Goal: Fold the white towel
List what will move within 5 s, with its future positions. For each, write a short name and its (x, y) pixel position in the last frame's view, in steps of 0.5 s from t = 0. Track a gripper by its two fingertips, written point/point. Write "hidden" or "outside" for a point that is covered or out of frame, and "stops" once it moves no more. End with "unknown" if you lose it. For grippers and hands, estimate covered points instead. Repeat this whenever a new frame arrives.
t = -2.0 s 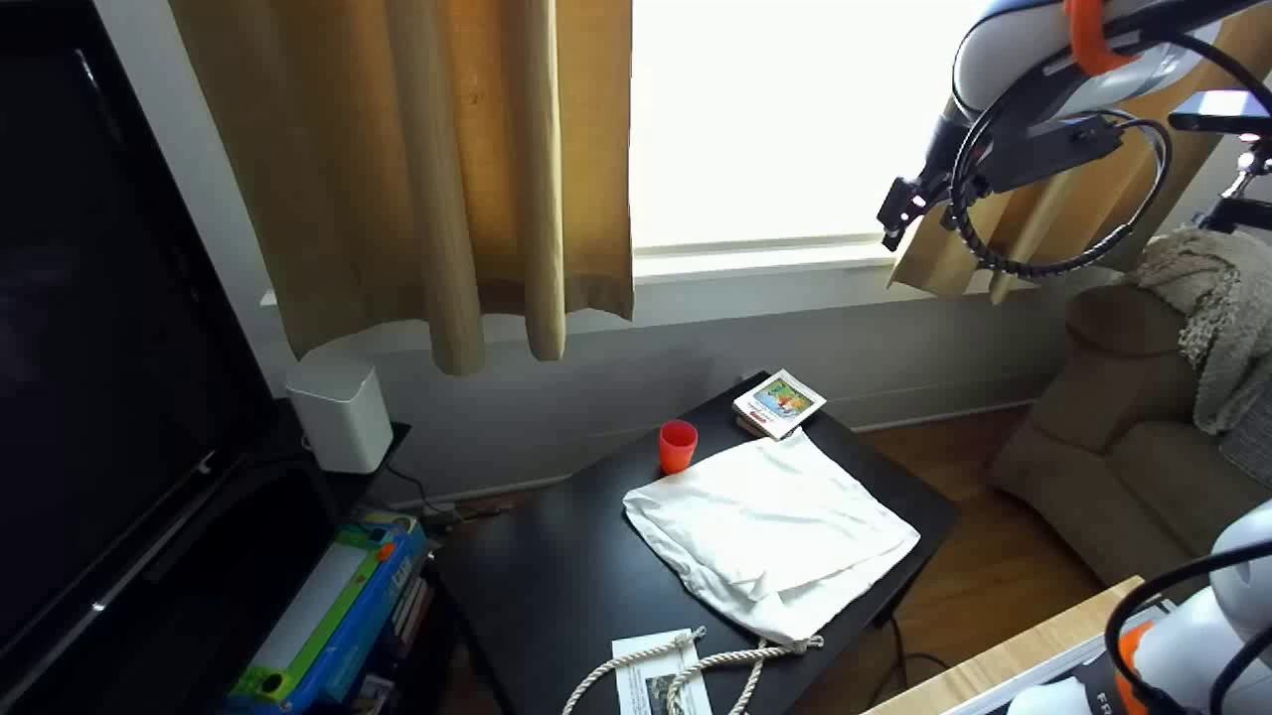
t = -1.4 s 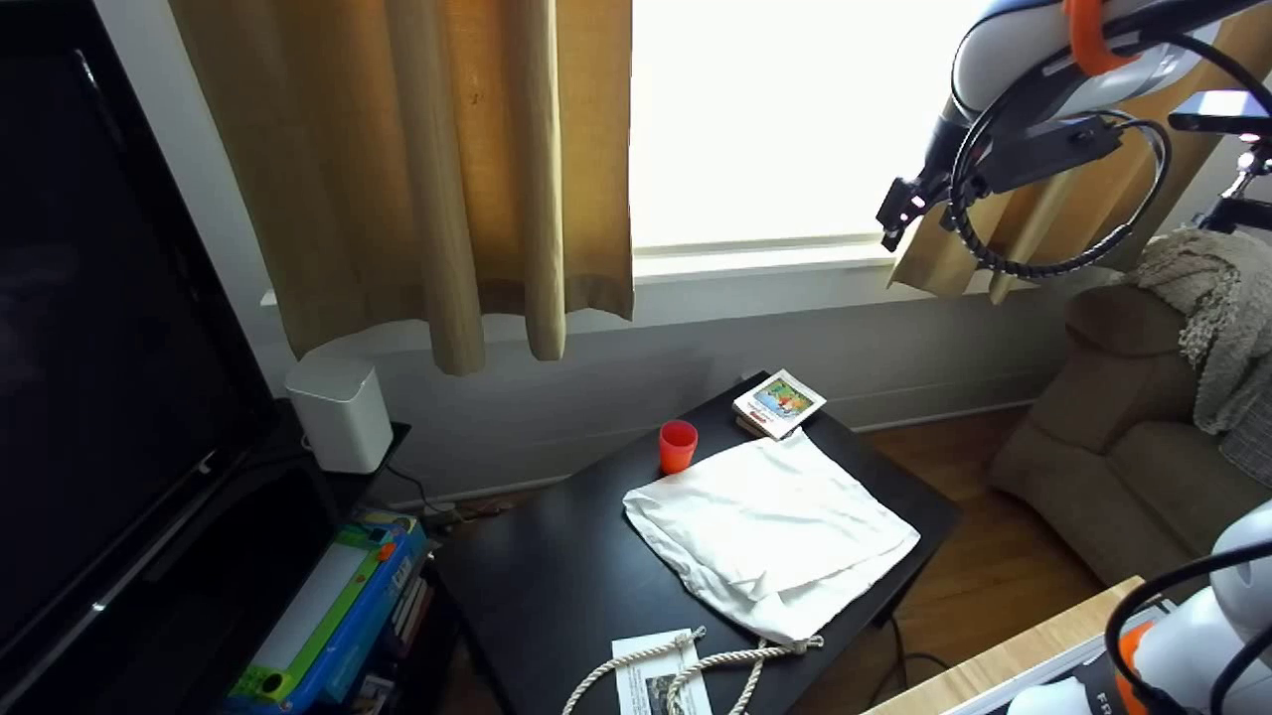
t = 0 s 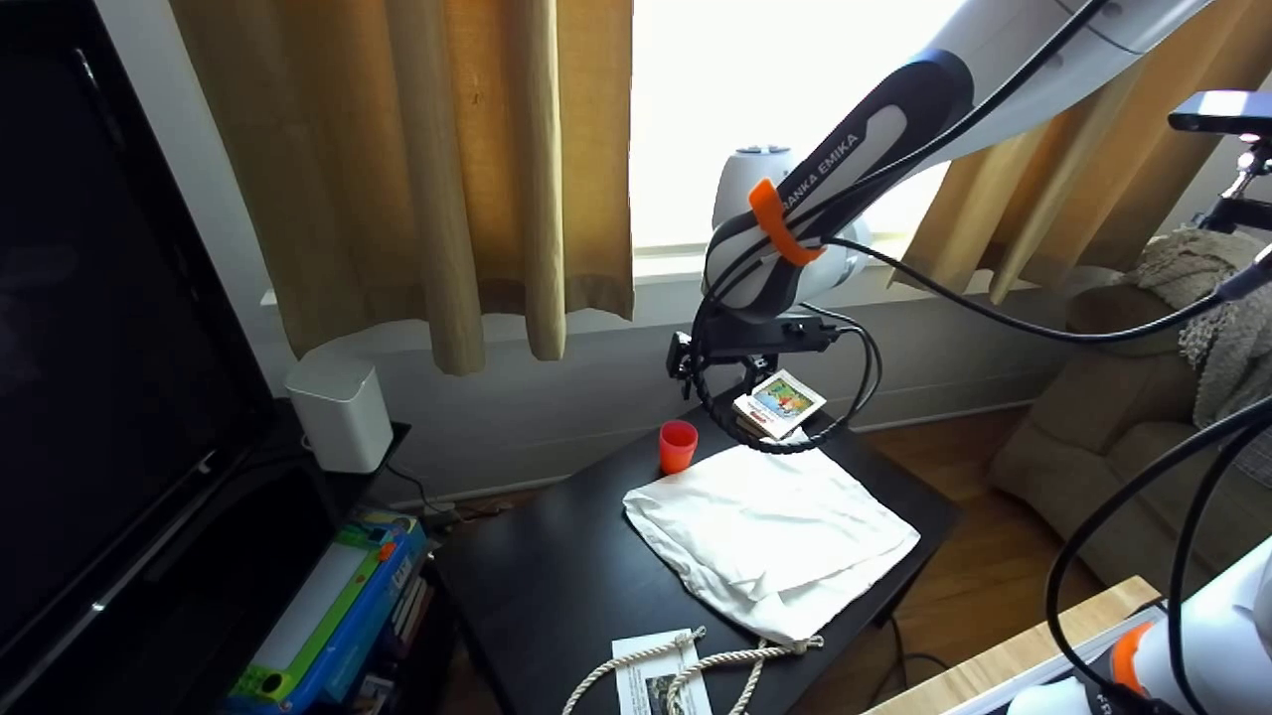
gripper: (744, 392)/(688, 397) (729, 447)/(675, 450) (707, 478)/(656, 482) (705, 478)/(655, 480) (679, 489)/(633, 494) (662, 493)/(621, 501) (646, 498)/(629, 501) (642, 494)/(623, 498) (650, 490)/(609, 499) (648, 501)/(622, 507) (642, 502)/(639, 502)

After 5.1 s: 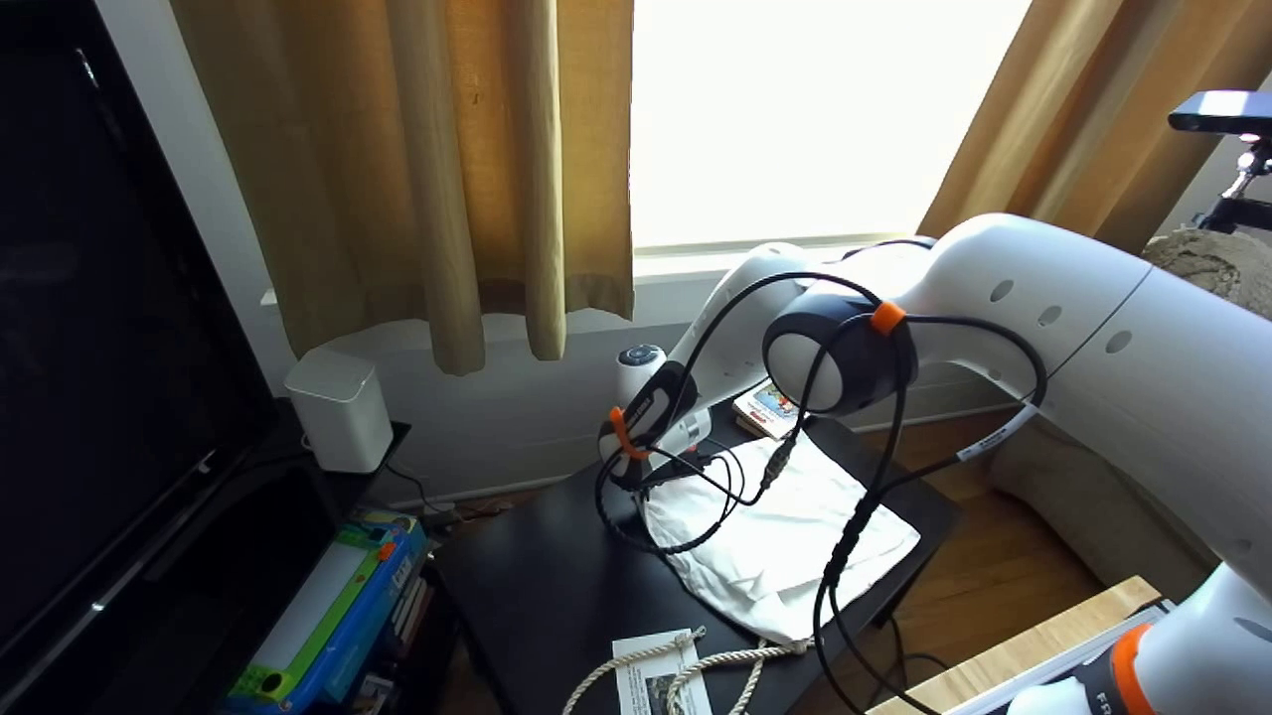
white towel: (775, 530) (780, 530) (785, 530) (793, 529) (804, 527) (812, 525) (816, 524) stops
gripper: (645, 498)/(643, 498) (669, 482)/(667, 483) (703, 478)/(701, 479) (715, 473)/(713, 474) (763, 460)/(761, 460) (810, 448)/(808, 449) (817, 444)/(815, 444) (838, 433)/(837, 434) (837, 424)/(835, 425) (840, 415)/(825, 426) (848, 393)/(814, 415)

